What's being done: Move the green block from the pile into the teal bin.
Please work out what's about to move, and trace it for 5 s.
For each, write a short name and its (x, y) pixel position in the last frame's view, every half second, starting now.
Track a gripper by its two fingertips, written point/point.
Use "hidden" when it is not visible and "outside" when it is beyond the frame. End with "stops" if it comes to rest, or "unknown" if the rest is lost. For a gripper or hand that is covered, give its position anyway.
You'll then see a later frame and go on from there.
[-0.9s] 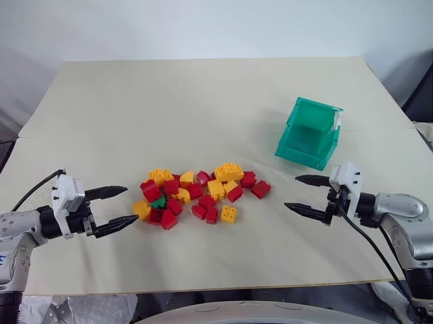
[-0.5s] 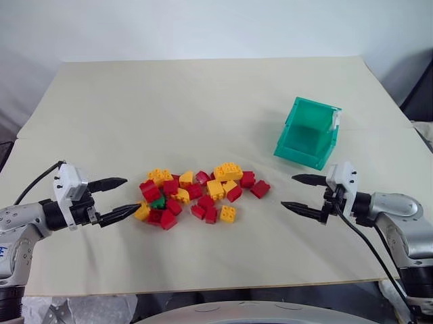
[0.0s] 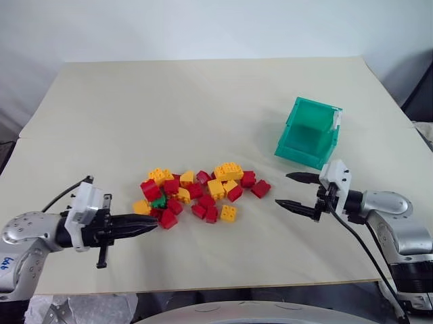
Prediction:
green block: (158, 200) (154, 199) (155, 198) (157, 197) (155, 198) (155, 197) (166, 176) (216, 160) (278, 180) (283, 178) (283, 177)
long yellow block: (229, 171) (225, 171) (225, 171) (227, 171) (225, 171) (224, 170) (226, 170) (237, 165) (264, 147) (263, 144) (260, 144)
stepped yellow block: (160, 177) (150, 161) (152, 161) (154, 161) (152, 161) (152, 161) (154, 160) hidden (159, 159) stops
red block: (151, 190) (168, 165) (181, 168) (183, 167) (181, 168) (181, 168) (184, 168) (187, 168) (186, 166) hidden hidden
red square block: (248, 180) (245, 179) (245, 179) (246, 179) (245, 179) (243, 178) (245, 178) (253, 175) (267, 168) stops
left gripper: (158, 219)/(158, 225) (157, 182)/(157, 184) (134, 198)/(135, 202) (91, 196)/(107, 220) (148, 180)/(160, 205) (156, 185)/(164, 205) (168, 164)/(175, 183) (219, 146)/(224, 167) (282, 167)/(285, 192) (274, 162)/(276, 195) (236, 161)/(239, 194)
right gripper: (286, 175)/(275, 200) (285, 179)/(273, 203) (283, 176)/(271, 200) (277, 171)/(267, 196) (271, 176)/(260, 200) (272, 176)/(260, 200) (276, 172)/(264, 196) (298, 168)/(283, 191) (335, 176)/(315, 198) (334, 176)/(312, 196) (317, 175)/(296, 190)

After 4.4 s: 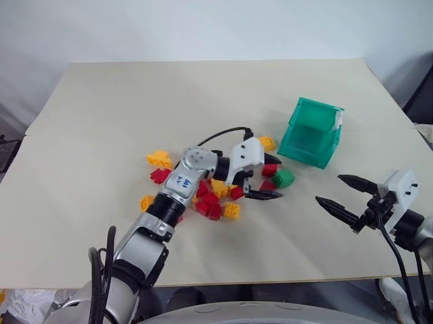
green block: (283, 178) (283, 177) (283, 176) (281, 176) (273, 177) (272, 176) (270, 175) (269, 176) (288, 149) (301, 135) (299, 144)
red square block: (269, 169) (268, 169) (266, 168) (265, 168) (261, 168) (260, 168) stops
left gripper: (282, 162)/(283, 195) (244, 161)/(247, 194) (205, 161)/(210, 193) (174, 160)/(179, 191) (174, 158)/(181, 190) (176, 156)/(183, 187) (178, 154)/(184, 185) (177, 153)/(184, 183) (195, 148)/(204, 178) (194, 144)/(205, 174) (172, 144)/(185, 172)
right gripper: (337, 176)/(315, 197) (320, 175)/(299, 191) (304, 174)/(283, 185) (287, 176)/(265, 183) (278, 166)/(274, 168) (278, 167)/(269, 169) (277, 168)/(262, 172) (274, 169)/(257, 178) (297, 143)/(278, 152) (307, 134)/(288, 148) (301, 149)/(285, 171)

